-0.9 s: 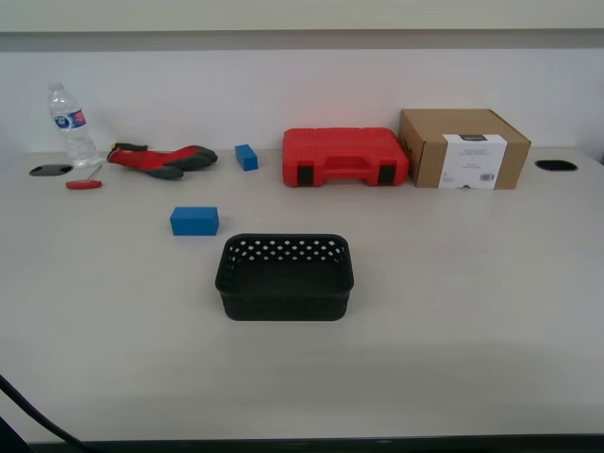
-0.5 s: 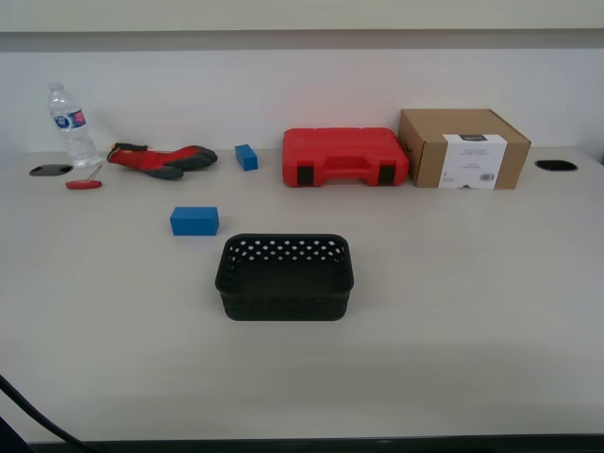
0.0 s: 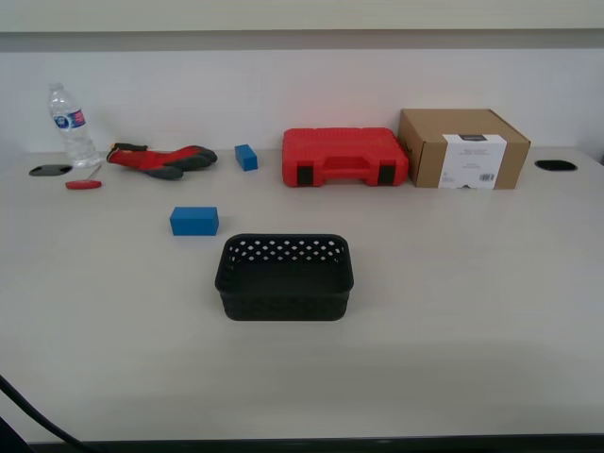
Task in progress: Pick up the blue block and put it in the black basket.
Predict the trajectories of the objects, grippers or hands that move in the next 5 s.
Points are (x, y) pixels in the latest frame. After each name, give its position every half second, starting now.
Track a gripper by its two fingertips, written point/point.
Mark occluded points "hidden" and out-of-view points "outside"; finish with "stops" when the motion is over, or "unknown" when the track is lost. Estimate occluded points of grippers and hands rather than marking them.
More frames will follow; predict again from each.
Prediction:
robot's left gripper: outside (139, 139)/(139, 139) (171, 174)/(171, 174) (166, 204)/(166, 204) (168, 197)/(168, 197) (176, 204)/(183, 226) (193, 207)/(196, 219) (193, 225)/(197, 247) (198, 239)/(199, 242) (204, 256)/(204, 256) (206, 212)/(207, 213)

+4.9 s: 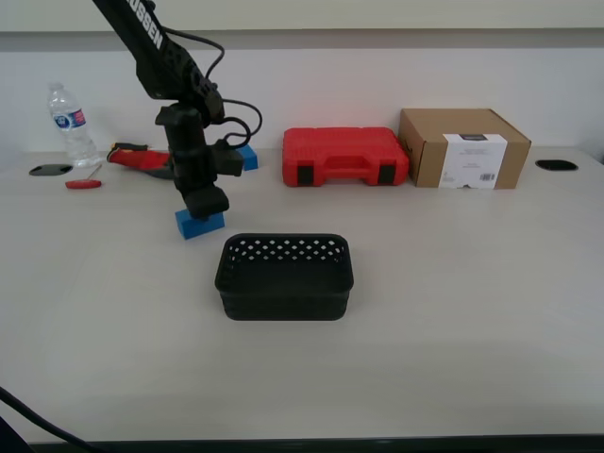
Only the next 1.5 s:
blue block: (199, 222) (199, 222) (214, 149) (258, 239)
robot's left gripper: (208, 227)/(208, 227) (196, 208)/(210, 233) (223, 152)/(232, 159) (263, 243)/(268, 256)

